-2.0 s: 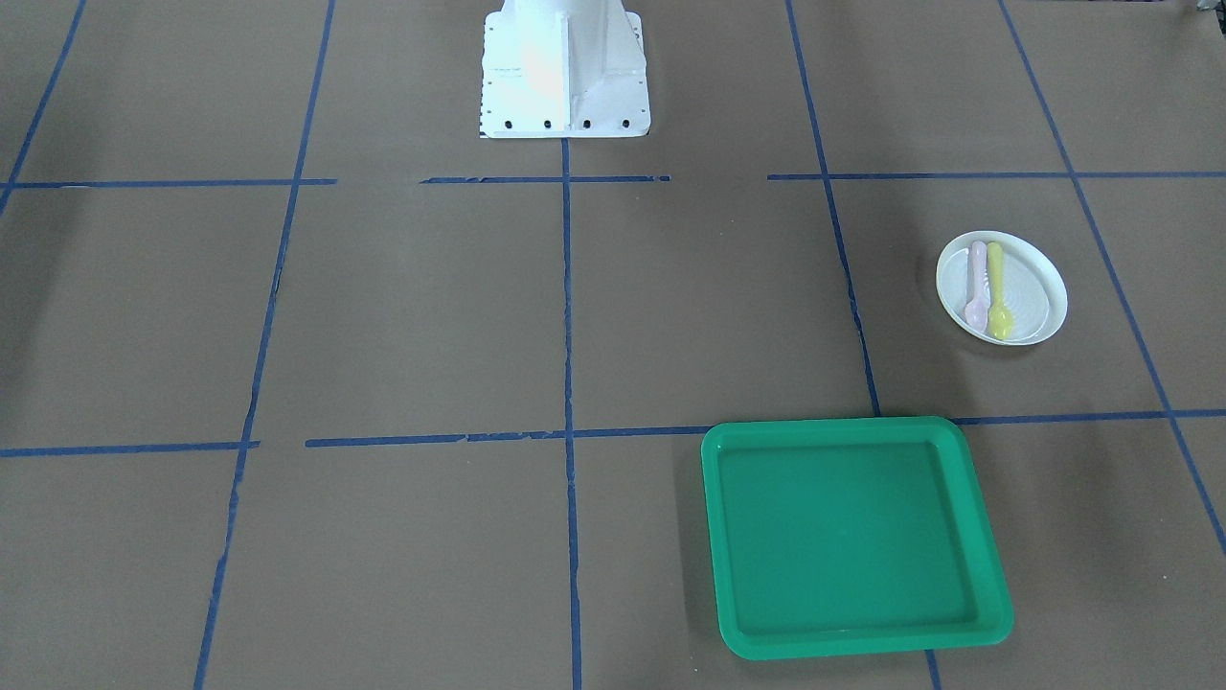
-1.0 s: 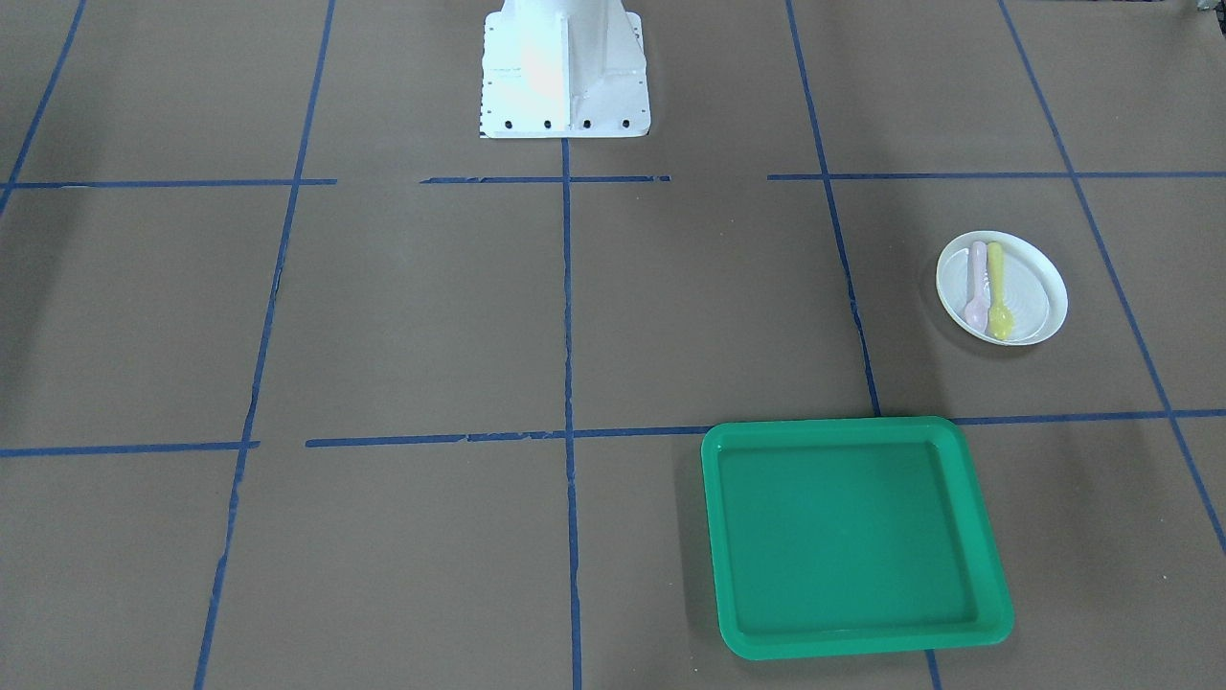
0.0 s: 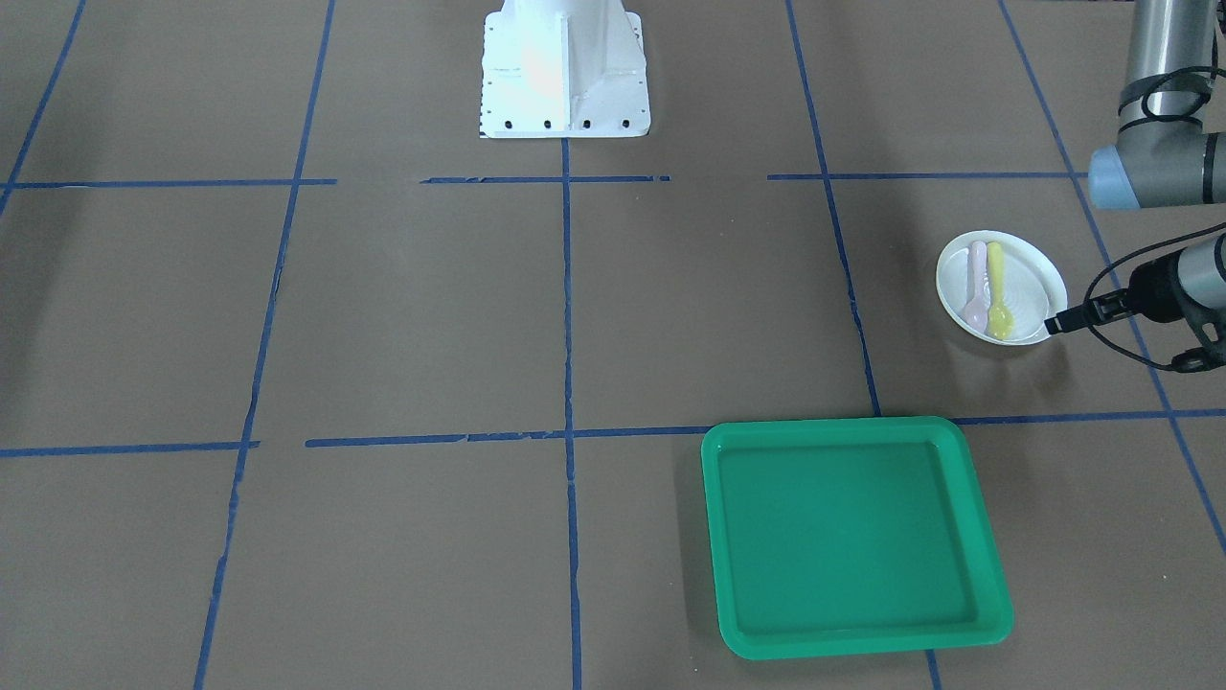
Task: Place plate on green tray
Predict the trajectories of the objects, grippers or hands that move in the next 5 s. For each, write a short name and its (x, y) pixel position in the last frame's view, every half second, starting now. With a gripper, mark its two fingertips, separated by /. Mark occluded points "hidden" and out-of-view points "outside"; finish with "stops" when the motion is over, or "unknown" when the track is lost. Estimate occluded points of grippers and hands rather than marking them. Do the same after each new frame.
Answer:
white plate: (1002, 288) (1002, 288) (1002, 288) (1002, 288) (1001, 286) (988, 274) (986, 268) (997, 271) (998, 336) (995, 423) (955, 473)
black robot gripper: (1046, 322)/(1050, 332) (1003, 275)/(1005, 284) (1011, 268)/(1012, 278) (1018, 261)/(1020, 271) (1025, 255)/(1027, 264) (1024, 251)/(1025, 258) (1029, 248)/(1031, 254) (1044, 246)/(1046, 253) (1043, 300)/(1046, 308) (1038, 374)/(1041, 381) (997, 419)/(1000, 427)

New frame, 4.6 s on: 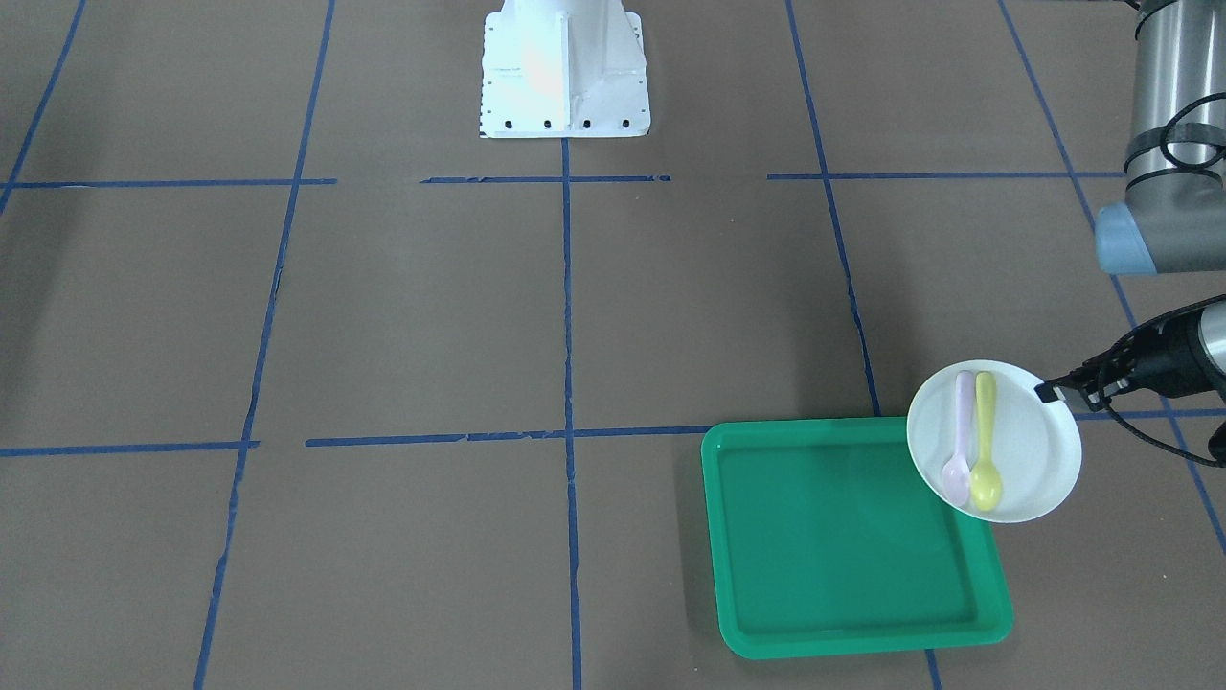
white plate: (994, 441) (945, 482) (895, 523) (866, 545) stops
black robot gripper: (1036, 389)/(1040, 397) (986, 427)/(990, 435) (936, 465)/(939, 473) (909, 489)/(916, 499) (917, 495)/(929, 511) (995, 466)/(1007, 482) (1055, 419)/(1064, 434) (1093, 357)/(1100, 369) (1131, 295)/(1136, 305) (1193, 226)/(1197, 237) outside

